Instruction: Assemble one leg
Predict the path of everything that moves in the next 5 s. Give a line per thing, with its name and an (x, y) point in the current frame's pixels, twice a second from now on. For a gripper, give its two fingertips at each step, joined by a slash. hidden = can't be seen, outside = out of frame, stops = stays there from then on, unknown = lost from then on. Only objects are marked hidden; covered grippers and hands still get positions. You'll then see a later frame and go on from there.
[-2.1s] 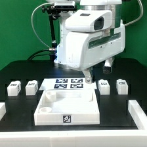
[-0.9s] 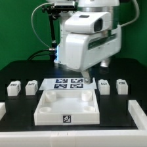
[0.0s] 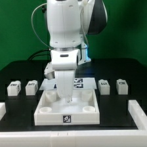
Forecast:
white square tabletop: (68, 107) (67, 109) (65, 111) (73, 112) (103, 117) stops
gripper: (69, 101)/(70, 91) (69, 99)/(69, 94) (69, 97)/(69, 96) (75, 98)/(75, 97) (100, 104)/(100, 103) (100, 104)/(100, 102) (100, 109)/(98, 98) (100, 109)/(98, 98) (99, 88)/(102, 80) (116, 83)/(131, 77) (114, 83)/(135, 81)

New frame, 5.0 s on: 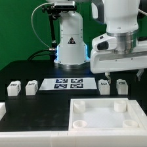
white table leg with tags: (122, 87) (122, 87) (122, 87) (122, 87) (122, 87) (125, 86) (123, 83) (117, 72) (124, 67) (124, 71) (122, 78)
gripper: (114, 83)/(135, 81) (112, 82)/(132, 80) (115, 83)/(135, 81) (117, 84)/(136, 83) (116, 86)/(135, 86) (121, 86)/(130, 86) (118, 81)/(127, 80) (112, 66)/(121, 64) (115, 69)/(126, 67) (117, 68)/(128, 66) (114, 75)/(127, 74)

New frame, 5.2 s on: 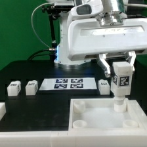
white table leg with tags: (121, 81) (129, 97) (132, 105) (132, 106) (132, 108) (131, 110) stops
gripper: (114, 75)/(127, 74) (121, 94)/(134, 92) (125, 98)/(137, 96) (125, 100)/(137, 97) (117, 101)/(144, 96) (117, 101)/(144, 96) (119, 102)/outside (117, 107)/(146, 99) (122, 106)/(140, 103) (125, 105)/(138, 107) (133, 104)/(139, 109)

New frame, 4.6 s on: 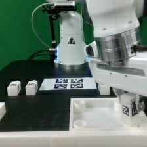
gripper: (126, 105)/(137, 108) (133, 104)/(139, 109) (122, 103)/outside (115, 111)/(144, 104) (122, 108)/(139, 107) (126, 107)/(135, 110) (126, 106)/(135, 111) (117, 107)/(145, 109) (117, 108)/(146, 104) (125, 106)/(139, 106) (130, 105)/(137, 110)

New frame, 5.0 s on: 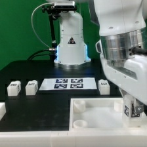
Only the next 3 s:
gripper: (130, 105)/(137, 110) (131, 103)/(139, 113) (122, 105)/outside (116, 107)/(146, 104) (122, 109)/(139, 107) (124, 107)/(136, 109) (133, 105)/(134, 111)

